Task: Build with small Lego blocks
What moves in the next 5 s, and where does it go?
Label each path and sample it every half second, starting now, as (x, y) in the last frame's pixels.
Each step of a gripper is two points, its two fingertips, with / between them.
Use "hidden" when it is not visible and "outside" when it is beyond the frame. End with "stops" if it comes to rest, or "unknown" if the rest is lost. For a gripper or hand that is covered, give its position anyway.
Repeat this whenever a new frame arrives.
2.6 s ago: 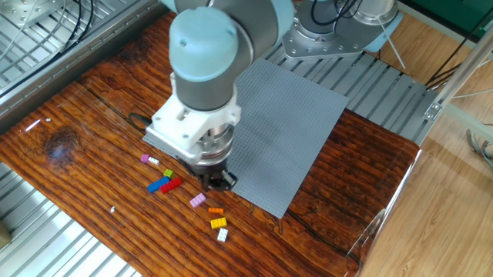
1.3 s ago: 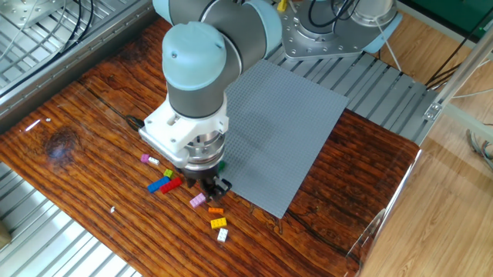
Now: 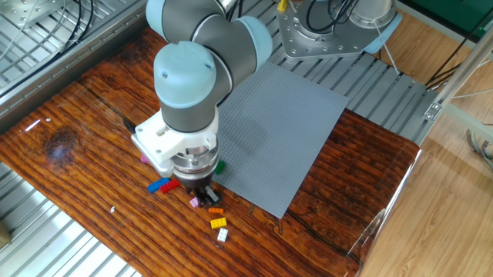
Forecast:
gripper: (204, 206)/(192, 192) (205, 206)/(193, 193) (204, 206)/(193, 193) (203, 206)/(192, 194) (204, 207)/(192, 195) (203, 207)/(192, 195) (203, 207)/(192, 196) (202, 207)/(192, 197) (202, 207)/(193, 198) (200, 205)/(196, 201) (199, 201)/(199, 200)

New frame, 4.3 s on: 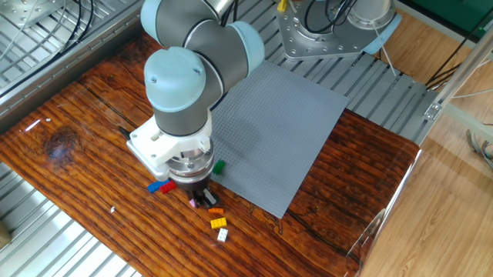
light pink Lego brick: (196, 200) (196, 200) (203, 189) (218, 178) (230, 172) stops
gripper: (201, 206)/(194, 199) (199, 204)/(196, 201) (203, 195)/(202, 194) (221, 178)/(220, 178) (234, 173)/(234, 173) stops

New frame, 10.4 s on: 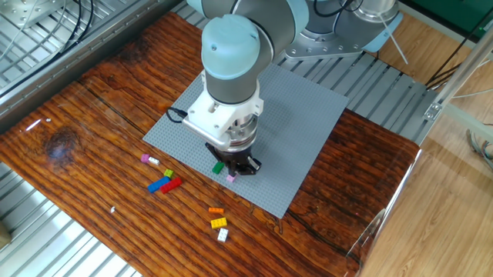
gripper: (236, 173)/(235, 173) (235, 174)/(235, 173) (236, 173)/(235, 173) (237, 172)/(236, 172) (238, 172)/(237, 172) (229, 169)/(229, 168) (218, 166)/(218, 165) stops

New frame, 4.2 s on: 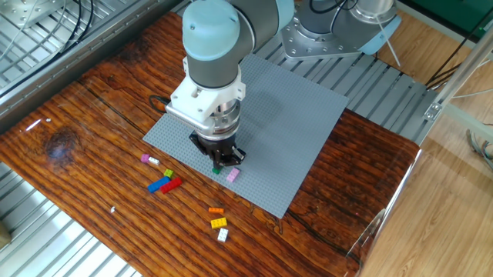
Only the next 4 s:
gripper: (220, 167)/(220, 167) (220, 167)/(220, 167) (220, 167)/(219, 167) (220, 168)/(219, 167) (220, 168)/(220, 167) (221, 167)/(220, 167) (220, 165)/(220, 164) (223, 165)/(222, 165) (208, 172)/(207, 171)

